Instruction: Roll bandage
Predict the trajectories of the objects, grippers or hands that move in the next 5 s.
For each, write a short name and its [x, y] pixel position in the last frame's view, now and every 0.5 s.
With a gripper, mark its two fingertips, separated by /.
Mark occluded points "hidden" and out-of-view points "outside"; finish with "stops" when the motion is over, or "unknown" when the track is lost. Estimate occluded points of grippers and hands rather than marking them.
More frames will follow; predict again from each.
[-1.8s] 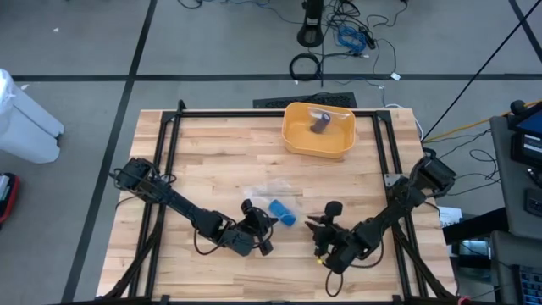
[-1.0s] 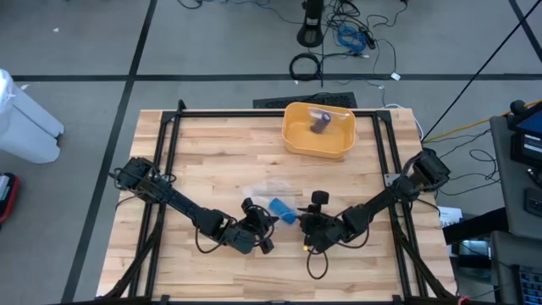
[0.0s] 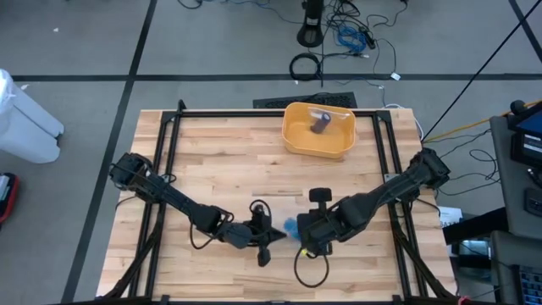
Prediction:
blue bandage roll: [296, 229] [296, 255] [288, 232] [292, 235] [287, 215] [290, 225] [300, 231] [312, 236] [311, 245] stops
clear plastic zip bag: [298, 227] [302, 246] [286, 222] [290, 230] [288, 208] [294, 221] [301, 229] [308, 233] [308, 241] stops
robot's left gripper: [285, 234]/[285, 234] [292, 244]/[292, 244] [288, 226]/[288, 226] [291, 216]/[291, 216] [291, 215]/[291, 215] [289, 214]/[289, 214] [290, 223]/[290, 229] [283, 230]/[283, 240] [277, 227]/[278, 237] [282, 228]/[281, 244] [285, 218]/[286, 234]
robot's right gripper: [308, 220]/[308, 220] [309, 215]/[309, 215] [320, 242]/[320, 242] [312, 243]/[314, 230] [298, 225]/[303, 213] [302, 228]/[302, 228] [314, 230]/[314, 230] [325, 237]/[325, 237] [330, 244]/[330, 244] stops

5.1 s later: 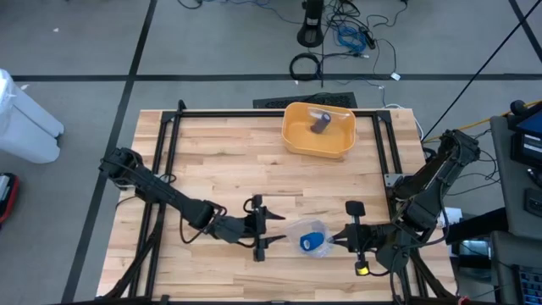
blue bandage roll: [312, 241] [308, 238] [302, 238] [299, 237] [295, 234] [290, 231] [291, 229] [291, 228] [285, 220] [293, 229] [297, 225]
clear plastic zip bag: [309, 238] [308, 236] [302, 239] [300, 237] [297, 234] [295, 231] [296, 228] [293, 228] [289, 222] [293, 226] [296, 225]
robot's left gripper: [285, 219]/[286, 236] [286, 227]/[286, 230] [278, 238]/[278, 238] [275, 240]/[275, 240] [277, 233]/[277, 233] [276, 228]/[276, 228] [276, 227]/[276, 227] [275, 226]/[275, 226] [274, 226]/[274, 226] [274, 226]/[274, 226] [273, 231]/[273, 231]
robot's right gripper: [328, 241]/[328, 241] [326, 239]/[326, 239] [324, 240]/[324, 239] [341, 271]/[338, 262] [318, 246]/[319, 238] [317, 237]/[318, 232] [323, 225]/[323, 225] [313, 247]/[310, 241] [319, 233]/[316, 226] [313, 239]/[309, 230] [324, 236]/[318, 226]

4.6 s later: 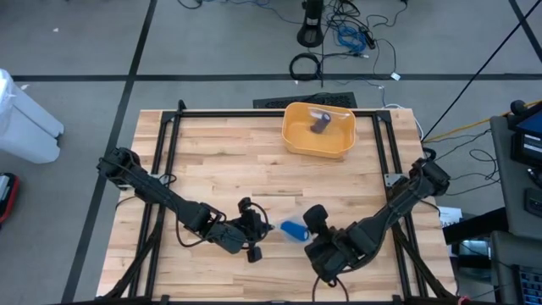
blue bandage roll: [295, 230] [298, 223] [302, 216] [303, 221] [304, 229] [302, 232] [298, 230] [295, 232] [296, 238] hidden hidden
clear plastic zip bag: [294, 227] [296, 224] [299, 221] [300, 222] [302, 224] [301, 227] [299, 228] [296, 232] [296, 238] [294, 237] hidden
robot's left gripper: [274, 226]/[274, 226] [272, 231]/[272, 231] [271, 230]/[271, 230] [270, 228]/[270, 230] [274, 213]/[278, 227] [283, 213]/[287, 228] [283, 229]/[284, 229] [279, 232]/[279, 232] [277, 236]/[277, 236] stops
robot's right gripper: [313, 238]/[308, 228] [328, 232]/[324, 225] [331, 224]/[331, 224] [322, 225]/[322, 225] [320, 229]/[320, 229] [320, 232]/[320, 232] [320, 232]/[320, 232] [315, 238]/[315, 233] [288, 246]/[288, 226] [279, 240]/[278, 225] [276, 240]/[276, 233]

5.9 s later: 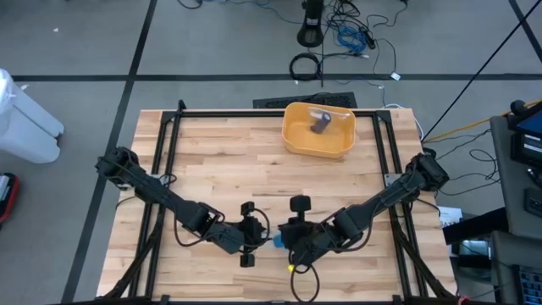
blue bandage roll: [286, 241] [285, 235] [282, 234] [282, 234] [281, 233] [280, 228] [280, 229] [280, 229] [279, 230] [279, 231] [276, 232]
clear plastic zip bag: [288, 239] [287, 233] [285, 232] [284, 232] [282, 233] [282, 231] stops
robot's left gripper: [271, 233]/[271, 239] [269, 225]/[270, 231] [269, 221]/[270, 227] [268, 226]/[268, 226] [266, 229]/[266, 229] [266, 230]/[266, 230] [266, 231]/[266, 231] [266, 229]/[266, 229] [266, 228]/[266, 228] [261, 225]/[261, 225] [256, 224]/[256, 225]
robot's right gripper: [278, 226]/[278, 226] [281, 221]/[281, 221] [279, 223]/[279, 223] [279, 231]/[279, 227] [271, 230]/[272, 223] [275, 236]/[274, 233] [276, 234]/[275, 229] [276, 237]/[274, 228] [278, 229]/[278, 229] [289, 228]/[289, 228] [306, 229]/[306, 229]

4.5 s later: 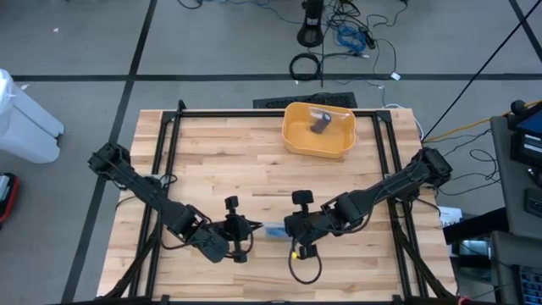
blue bandage roll: [279, 231] [276, 232] [273, 234] [270, 235] [269, 231] [270, 231] [278, 238] [286, 244] [287, 246] [283, 239] [283, 236]
clear plastic zip bag: [280, 230] [278, 231] [276, 232] [274, 234] [274, 231] [275, 231] [280, 236] [285, 241] [284, 241] [280, 236] [280, 234]
robot's left gripper: [261, 225]/[261, 225] [256, 224]/[256, 225] [254, 223]/[254, 223] [254, 223]/[254, 223] [255, 222]/[255, 222] [255, 222]/[255, 222] [255, 223]/[255, 223] [257, 232]/[257, 237] [276, 224]/[275, 239] [281, 221]/[280, 237] [281, 220]/[281, 228]
robot's right gripper: [289, 228]/[289, 228] [306, 229]/[306, 229] [324, 235]/[324, 235] [313, 224]/[313, 223] [303, 242]/[306, 230] [298, 244]/[299, 231] [293, 233]/[293, 232] [308, 237]/[308, 237] [303, 235]/[303, 235] [299, 230]/[299, 230] [298, 231]/[298, 231]

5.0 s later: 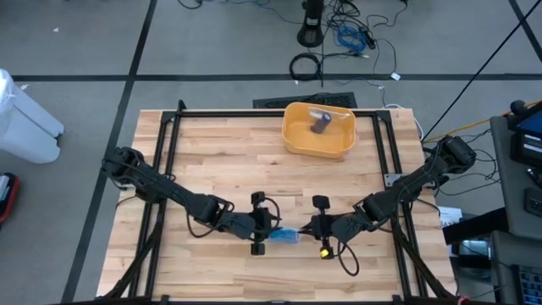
blue bandage roll: [283, 236] [283, 236] [282, 234] [283, 232] [281, 234] [280, 246] [279, 248] [277, 251] [276, 248] stops
clear plastic zip bag: [280, 234] [281, 234] [282, 233] [283, 232] [282, 235] [280, 244] [279, 246] [278, 248] [277, 246] stops
robot's left gripper: [281, 220]/[281, 228] [281, 226]/[281, 226] [277, 228]/[277, 228] [278, 232]/[278, 232] [273, 238]/[273, 238] [272, 238]/[272, 238] stops
robot's right gripper: [298, 231]/[298, 231] [299, 232]/[299, 231] [307, 240]/[308, 229] [301, 247]/[302, 236] [302, 239]/[304, 228] [303, 245]/[303, 234] [300, 249]/[300, 240] [303, 243]/[303, 243] [306, 248]/[306, 245] [297, 246]/[296, 231] [293, 246]/[292, 240]

